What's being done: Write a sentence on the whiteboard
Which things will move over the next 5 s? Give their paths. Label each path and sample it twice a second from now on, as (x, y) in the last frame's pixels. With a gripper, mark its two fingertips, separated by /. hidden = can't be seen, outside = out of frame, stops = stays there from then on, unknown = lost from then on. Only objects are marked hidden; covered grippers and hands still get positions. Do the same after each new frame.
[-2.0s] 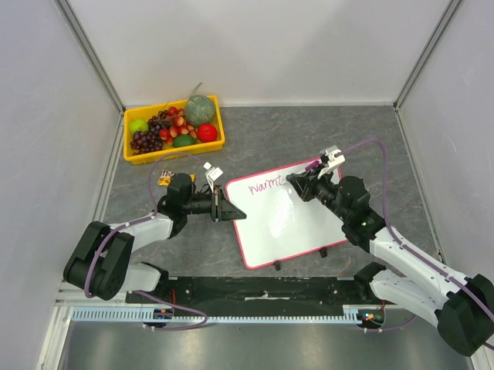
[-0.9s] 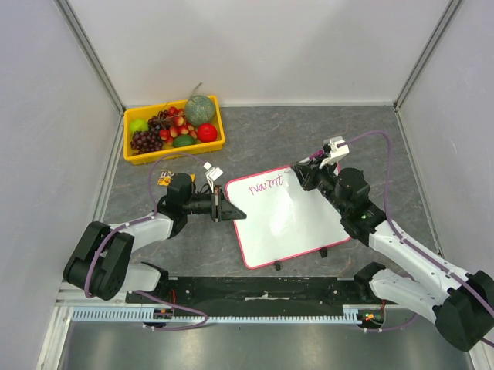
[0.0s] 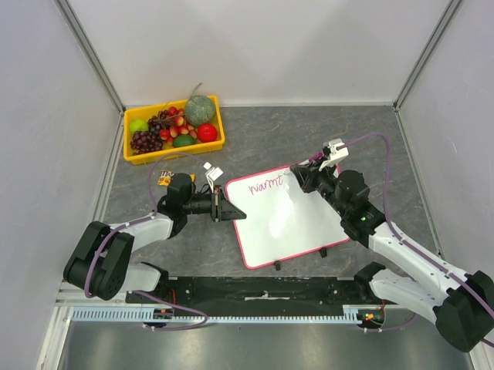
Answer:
white marker with magenta cap: (303, 164) (305, 172) (303, 171) (304, 168) (306, 166) (307, 169) (310, 170) (315, 167) (316, 165) stops
robot's right gripper: (294, 166)/(296, 165) (294, 173)/(297, 172) (293, 173)/(295, 173) (294, 167)/(297, 166) (296, 167)/(299, 167) (298, 171)/(300, 171) (300, 175)/(302, 174) (300, 171)/(302, 171) (301, 171)/(303, 170) (306, 165)/(309, 165) (308, 163)/(310, 162)

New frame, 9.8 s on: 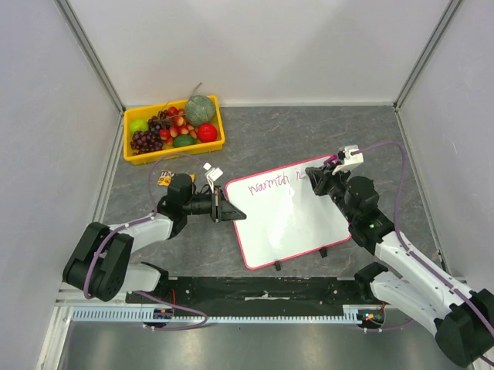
white marker with magenta cap: (319, 166) (318, 163) (317, 162) (318, 160) (320, 157) (322, 157) (325, 163) (332, 164) (324, 167) (318, 170) (312, 171)
robot's left gripper: (245, 216)/(245, 216) (245, 216)/(245, 216) (245, 216)/(245, 216) (245, 216)/(245, 216) (245, 216)/(245, 216) (245, 216)/(245, 216) (245, 216)/(245, 216) (245, 216)/(245, 216) (245, 216)/(245, 216) (244, 214)/(245, 216) (222, 198)/(234, 205)
robot's right gripper: (309, 168)/(311, 168) (308, 165)/(311, 165) (308, 164)/(310, 164) (309, 162)/(311, 162) (312, 158)/(314, 158) (313, 158)/(316, 158) (314, 165)/(316, 165) (323, 163)/(325, 163) (315, 167)/(317, 166) (304, 171)/(306, 171) (303, 174)/(304, 173)

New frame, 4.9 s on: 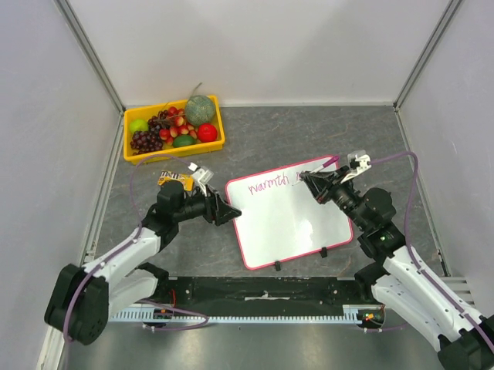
white marker with magenta cap: (315, 171) (305, 172) (296, 173) (296, 173) (295, 173) (291, 177) (286, 181) stops
robot's left gripper: (231, 204)/(240, 211) (211, 183)/(226, 190) (252, 183)/(261, 195) (274, 186)/(279, 194) (278, 194)/(278, 194) (266, 191)/(266, 191) (262, 201)/(262, 201) (265, 205)/(265, 205) (265, 205)/(265, 205) (260, 195)/(265, 208) (223, 188)/(235, 195)
robot's right gripper: (303, 173)/(304, 172) (293, 177)/(294, 176) (282, 177)/(282, 177) (280, 179)/(280, 179) (278, 180)/(279, 179) (272, 183)/(279, 175) (278, 185)/(277, 173) (276, 192)/(273, 184) (271, 191)/(271, 190) (270, 192)/(270, 191) (274, 189)/(274, 188)

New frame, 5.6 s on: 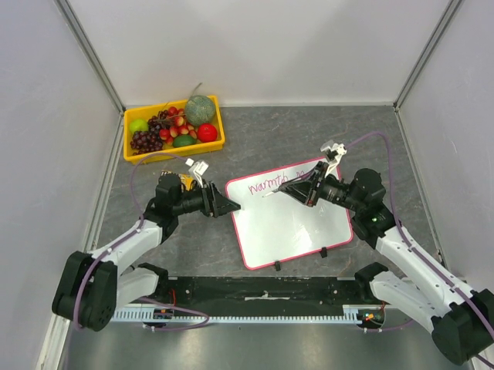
white marker with magenta cap: (288, 184) (288, 189) (289, 191) (290, 193) (285, 198) (279, 201) stops
robot's left gripper: (232, 203)/(239, 206) (240, 204)/(245, 208) (244, 209)/(244, 209) stops
robot's right gripper: (281, 186)/(282, 184) (277, 192)/(279, 191) (279, 194)/(281, 193) (278, 195)/(279, 193) (274, 197)/(275, 195) (265, 203)/(267, 201) (264, 202)/(266, 201) (264, 202)/(266, 200) (266, 199)/(269, 198) stops

